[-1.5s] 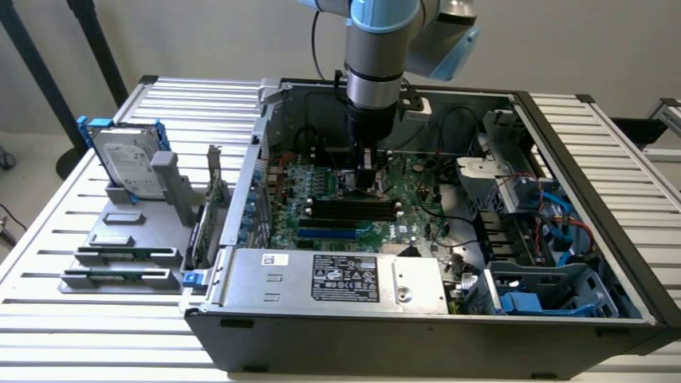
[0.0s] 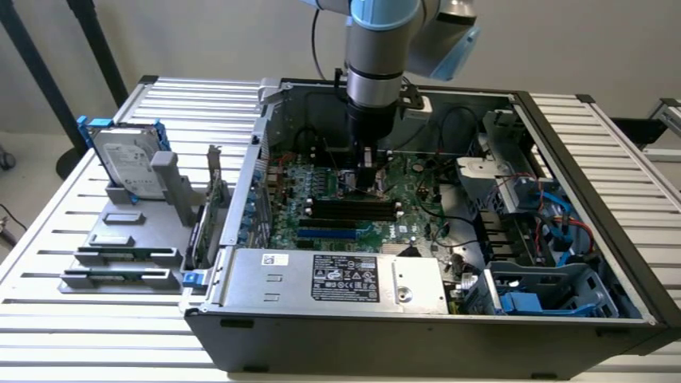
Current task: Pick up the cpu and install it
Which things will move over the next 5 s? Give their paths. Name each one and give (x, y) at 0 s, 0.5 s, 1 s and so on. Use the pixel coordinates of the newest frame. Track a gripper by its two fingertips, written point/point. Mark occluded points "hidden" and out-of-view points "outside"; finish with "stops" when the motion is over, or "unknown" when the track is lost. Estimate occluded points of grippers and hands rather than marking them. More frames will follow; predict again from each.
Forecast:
gripper: (362, 196)/(360, 176) (362, 192)/(361, 172) (361, 189)/(360, 169) (357, 185)/(356, 165) (350, 180)/(350, 167) (341, 175)/(341, 170) (333, 171)/(333, 171) stops

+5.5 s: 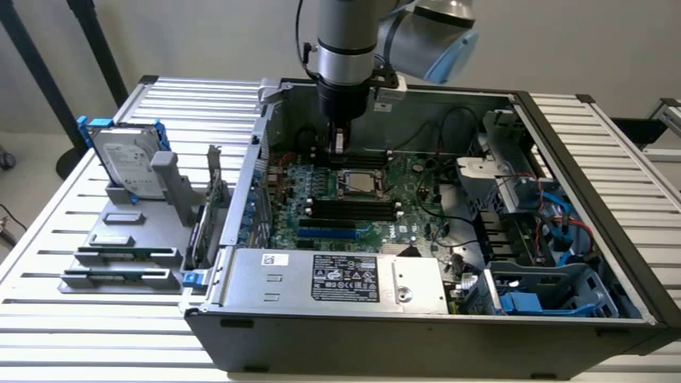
gripper: (337, 171)/(337, 171) (350, 171)/(350, 171) (363, 169)/(363, 168) (377, 164)/(377, 164) (391, 160)/(391, 160) (405, 158)/(405, 158) (417, 158)/(417, 158) (419, 160)/(419, 160) (418, 164)/(418, 164) (417, 168)/(417, 168) (415, 169)/(415, 168)

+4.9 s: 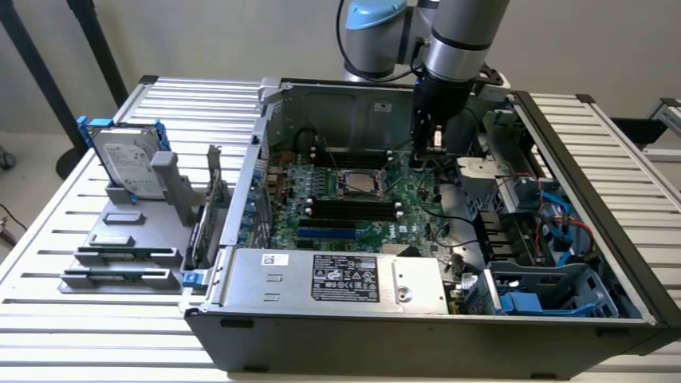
metal CPU socket retention frame: (392, 174) (391, 174) (390, 173) (387, 172) (385, 171) (382, 171) (375, 173) (363, 180) stops
gripper: (416, 169)/(415, 168) (412, 168)/(412, 168) (407, 168)/(407, 168) (403, 168)/(403, 167) (399, 167)/(399, 167) (394, 166)/(394, 166) (389, 166)/(389, 166) (384, 166)/(383, 166) (377, 166)/(377, 165) (366, 166)/(366, 166) (353, 167)/(353, 167)

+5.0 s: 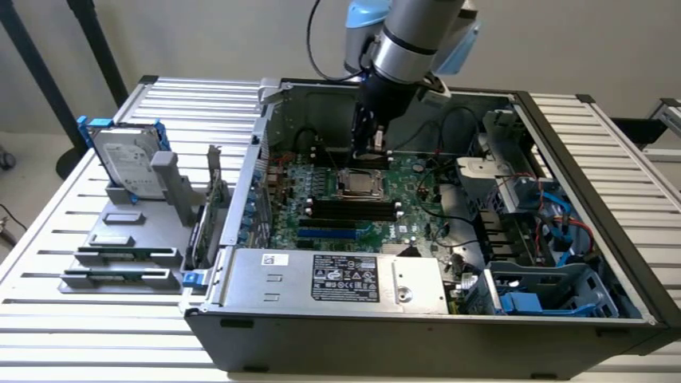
gripper: (353, 167)/(353, 167) (346, 170)/(346, 170) (344, 173)/(344, 173) (343, 177)/(343, 177) (342, 180)/(342, 180) (341, 183)/(341, 183) (341, 185)/(341, 185) (340, 185)/(340, 184) (339, 178)/(339, 178) (331, 172)/(331, 172) (324, 167)/(324, 167)

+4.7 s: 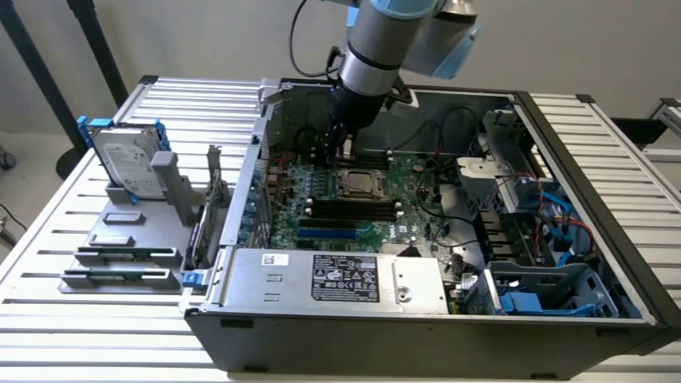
gripper: (328, 170)/(328, 170) (322, 166)/(322, 166) (318, 166)/(318, 165) (315, 165)/(315, 165) (314, 165)/(314, 165) (313, 164)/(313, 164) (313, 163)/(313, 162) (315, 161)/(315, 161) (316, 160)/(316, 160) (317, 156)/(317, 156) (317, 152)/(317, 152)

